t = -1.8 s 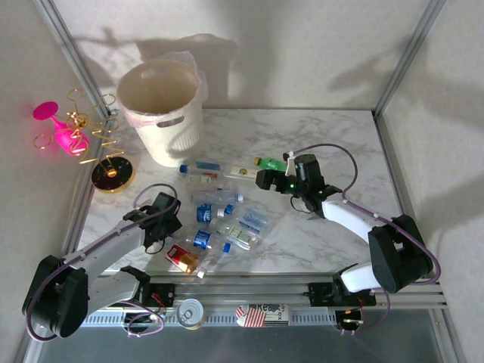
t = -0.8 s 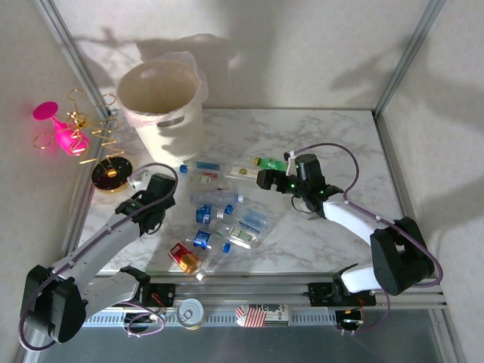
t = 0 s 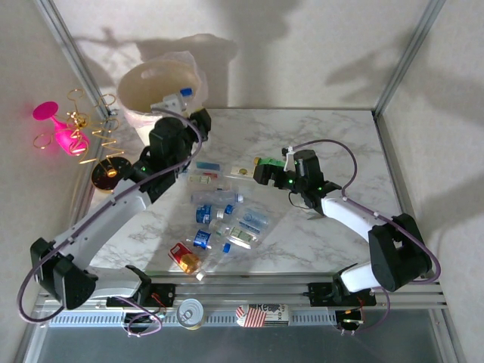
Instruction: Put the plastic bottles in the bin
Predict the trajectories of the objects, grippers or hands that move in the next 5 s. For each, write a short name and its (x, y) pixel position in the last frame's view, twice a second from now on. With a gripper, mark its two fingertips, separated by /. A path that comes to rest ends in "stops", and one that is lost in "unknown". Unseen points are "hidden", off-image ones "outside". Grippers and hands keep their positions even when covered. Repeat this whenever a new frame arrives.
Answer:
small clear bottle with blue cap: (188, 110) (162, 73) (157, 73) hidden hidden hidden hidden hidden hidden hidden hidden
green bottle with yellow cap: (275, 166) (275, 166) (275, 166) (275, 166) (275, 166) (275, 169) (275, 168) (275, 166) (274, 165) (269, 160) (260, 150)
robot's left gripper: (188, 113)/(202, 109) (148, 67)/(161, 60) (152, 79)/(166, 72) (146, 70)/(171, 55) (181, 100)/(204, 92) (190, 166)/(208, 157) (203, 175)/(220, 166) (214, 174)/(230, 165) (219, 174)/(235, 165) (223, 170)/(239, 162) (221, 158)/(237, 152)
robot's right gripper: (255, 172)/(274, 175) (260, 175)/(279, 178) (264, 178)/(284, 181) (263, 180)/(284, 183) (258, 173)/(280, 170) (264, 170)/(286, 161) (272, 167)/(291, 159) (270, 168)/(288, 160) (273, 178)/(287, 172) (272, 167)/(285, 162) (254, 168)/(265, 164)

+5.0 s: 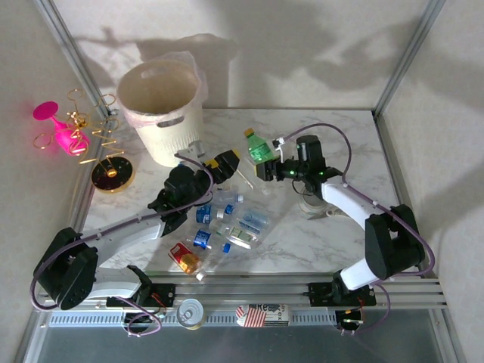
green bottle with yellow cap: (260, 150) (244, 151) (231, 152) (230, 150) (217, 131) (184, 91) (160, 74) hidden hidden hidden hidden
robot's left gripper: (221, 158)/(237, 152) (230, 159)/(243, 155) (232, 159)/(242, 155) (231, 158)/(239, 155) (220, 139)/(228, 135) (179, 89)/(189, 84) (155, 75)/(165, 68) (158, 88)/(173, 77) (156, 77)/(176, 64) (176, 124)/(198, 118) (169, 193)/(189, 180)
robot's right gripper: (255, 168)/(265, 163) (235, 171)/(243, 165) (229, 175)/(235, 167) (228, 175)/(235, 167) (223, 181)/(234, 168) (229, 184)/(245, 170) (237, 179)/(256, 168) (241, 181)/(261, 170) (239, 180)/(260, 170) (240, 181)/(261, 171) (242, 174)/(265, 167)

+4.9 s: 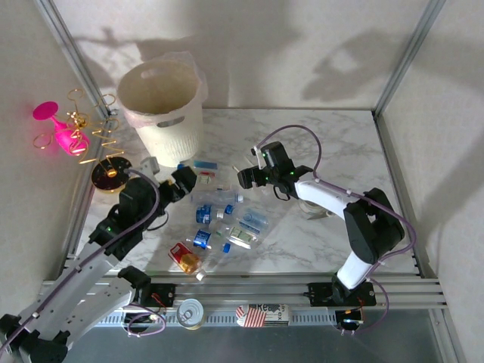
bottle with red and gold label: (185, 259) (185, 259) (185, 259) (185, 259) (186, 259) (184, 258) (190, 203) (197, 148) (190, 87) (161, 68) (164, 85)
robot's left gripper: (171, 180)/(191, 169) (155, 236)/(174, 216) (157, 258)/(176, 239) (173, 260)/(194, 244) (177, 263)/(197, 249) (179, 257)/(189, 250) (164, 215)/(173, 206) (189, 153)/(198, 145) (187, 82)/(199, 75) (147, 59)/(159, 52) (147, 82)/(162, 76)
robot's right gripper: (243, 176)/(266, 168) (241, 175)/(264, 168) (244, 181)/(266, 175) (245, 181)/(267, 175) (248, 184)/(271, 178) (249, 184)/(272, 178) (249, 184)/(272, 177) (248, 181)/(271, 174) (245, 177)/(268, 170) (249, 180)/(272, 173) (252, 180)/(276, 173)

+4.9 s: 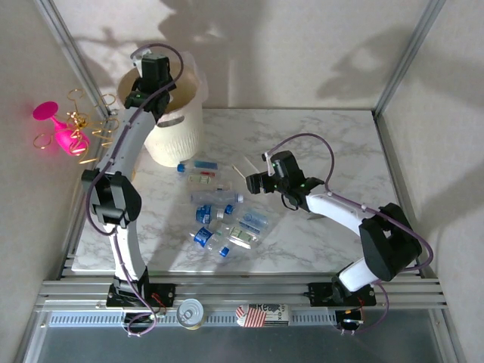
bottle with red and gold label: (162, 83) (171, 95) (173, 103) (178, 105) stops
square clear bottle with cream label: (249, 173) (249, 173) (249, 173) (249, 173) (248, 171) (249, 168) (251, 162) (240, 163) (227, 167) (226, 166) (221, 154)
robot's left gripper: (148, 79)/(161, 73) (141, 83)/(168, 71) (161, 88)/(190, 80) (203, 158)/(220, 151) (198, 172)/(212, 160) (198, 171)/(211, 158) (201, 172)/(214, 159) (216, 166)/(228, 153) (218, 165)/(229, 154) (223, 161)/(229, 155) (216, 149)/(223, 143)
robot's right gripper: (251, 180)/(275, 173) (253, 180)/(277, 174) (255, 168)/(278, 164) (249, 171)/(268, 165) (243, 179)/(262, 170) (244, 183)/(258, 175) (246, 176)/(257, 169) (232, 178)/(240, 172) (224, 183)/(232, 176) (225, 184)/(233, 177) (225, 185)/(239, 171)

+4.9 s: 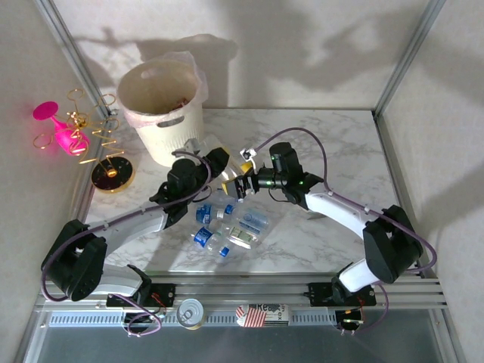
square clear bottle with cream label: (225, 163) (206, 117) (164, 74) (150, 80) (172, 102) stops
water bottle with light blue label and blue cap: (250, 219) (250, 219) (250, 219) (250, 219) (250, 219) (250, 219) (250, 219) (250, 217) (248, 213) (247, 208) (247, 197)
robot's left gripper: (220, 155)/(226, 150) (199, 107)/(206, 101) (157, 68)/(165, 61) (135, 76)/(146, 63) (139, 86)/(156, 68) (184, 127)/(202, 118) (202, 162)/(216, 150) (209, 165)/(223, 153) (211, 166)/(226, 154) stops
robot's right gripper: (223, 185)/(237, 172) (235, 185)/(251, 172) (240, 181)/(260, 171) (242, 184)/(261, 175) (239, 184)/(258, 175) (234, 208)/(253, 197) (244, 224)/(264, 213) (251, 227)/(271, 215) (252, 225)/(269, 215) (252, 223)/(263, 215) (251, 215)/(262, 208)

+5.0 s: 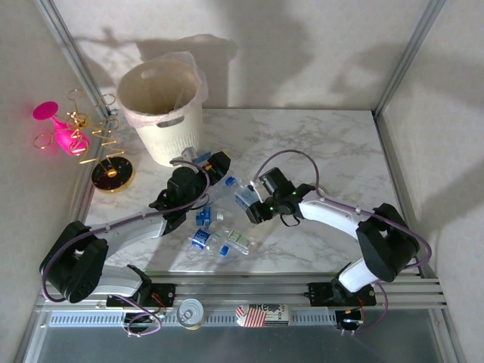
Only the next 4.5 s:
water bottle with light blue label and blue cap: (247, 197) (250, 172) (243, 160) (237, 148) (231, 136) (189, 81) (150, 63) (178, 98) (182, 99) (183, 100)
robot's left gripper: (212, 167)/(226, 155) (226, 171)/(237, 159) (239, 172)/(249, 162) (242, 170)/(249, 164) (231, 139)/(238, 134) (189, 87)/(199, 81) (151, 68)/(161, 61) (156, 81)/(178, 67) (157, 84)/(179, 70) (196, 139)/(217, 131)
robot's right gripper: (251, 215)/(262, 208) (249, 192)/(261, 187) (243, 188)/(253, 183) (243, 189)/(253, 183) (243, 193)/(261, 184) (248, 185)/(269, 177) (249, 185)/(271, 178) (250, 184)/(272, 177) (250, 184)/(271, 176) (241, 201)/(261, 191)

